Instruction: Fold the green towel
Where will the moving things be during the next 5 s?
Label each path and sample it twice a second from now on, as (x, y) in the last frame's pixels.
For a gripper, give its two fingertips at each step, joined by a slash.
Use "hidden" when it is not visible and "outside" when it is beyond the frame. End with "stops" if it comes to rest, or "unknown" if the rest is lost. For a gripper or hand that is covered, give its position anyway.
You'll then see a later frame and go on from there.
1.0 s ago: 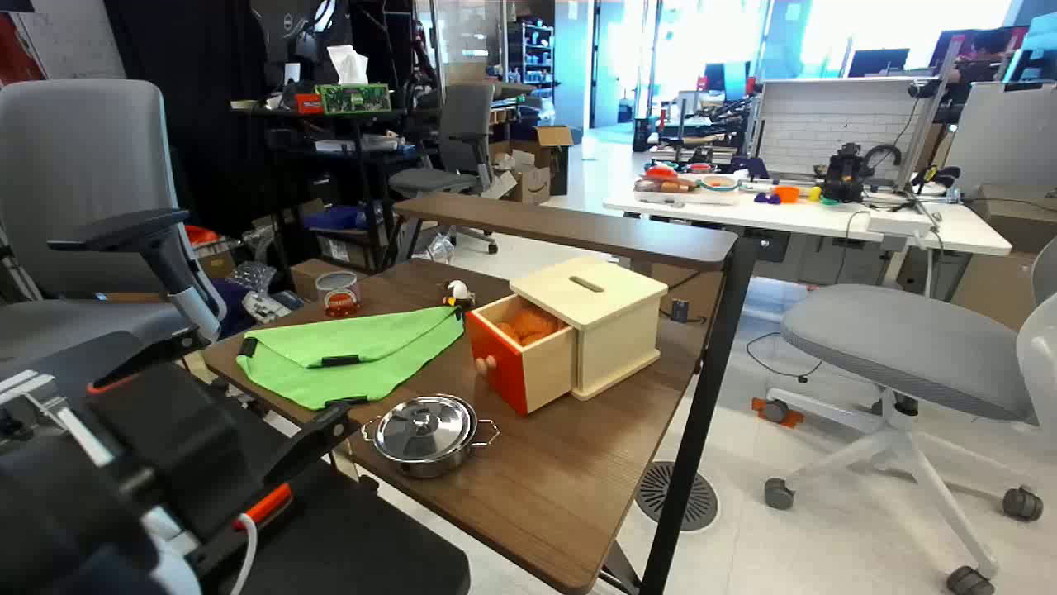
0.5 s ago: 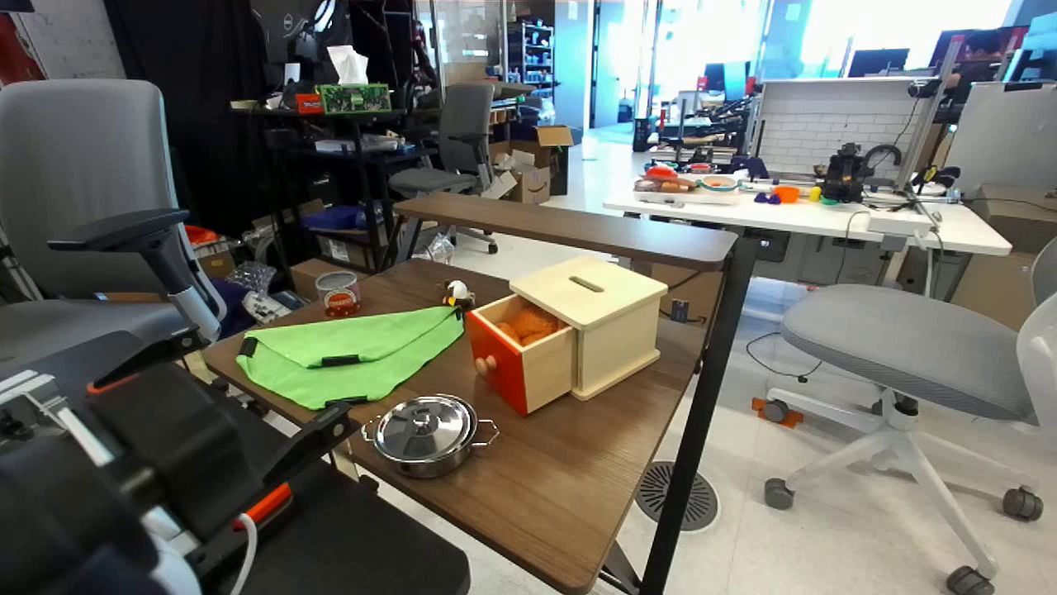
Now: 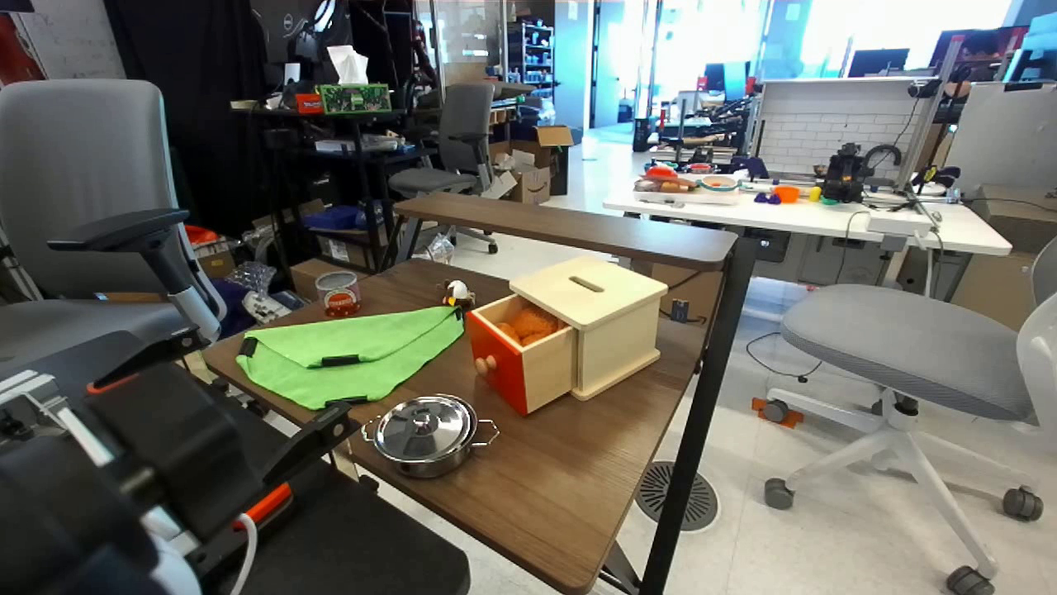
gripper: outside outside (282, 80)/(211, 87) (263, 151)/(193, 155) (263, 153)/(193, 156) (265, 198)/(196, 199) (247, 258)/(180, 256) (248, 297)/(186, 292) (256, 327)/(202, 319) (265, 344)/(216, 337) (261, 344)/(239, 341)

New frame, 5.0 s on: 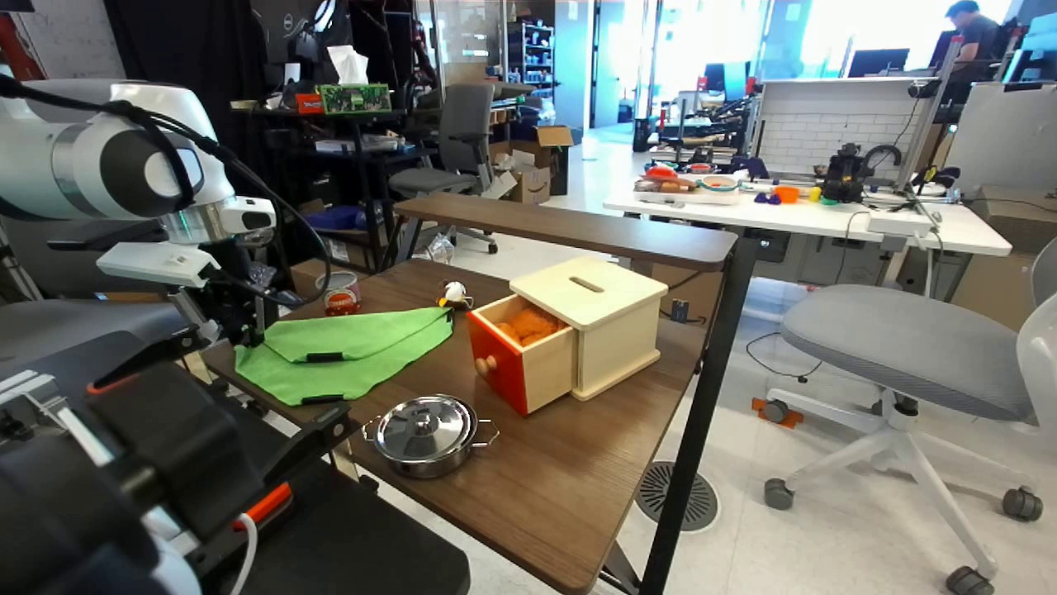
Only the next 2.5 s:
gripper: (261, 344)/(239, 341) (254, 327)/(252, 326) (261, 286)/(259, 285) (324, 266)/(322, 266) (370, 300)/(367, 299) (415, 334)/(413, 334)

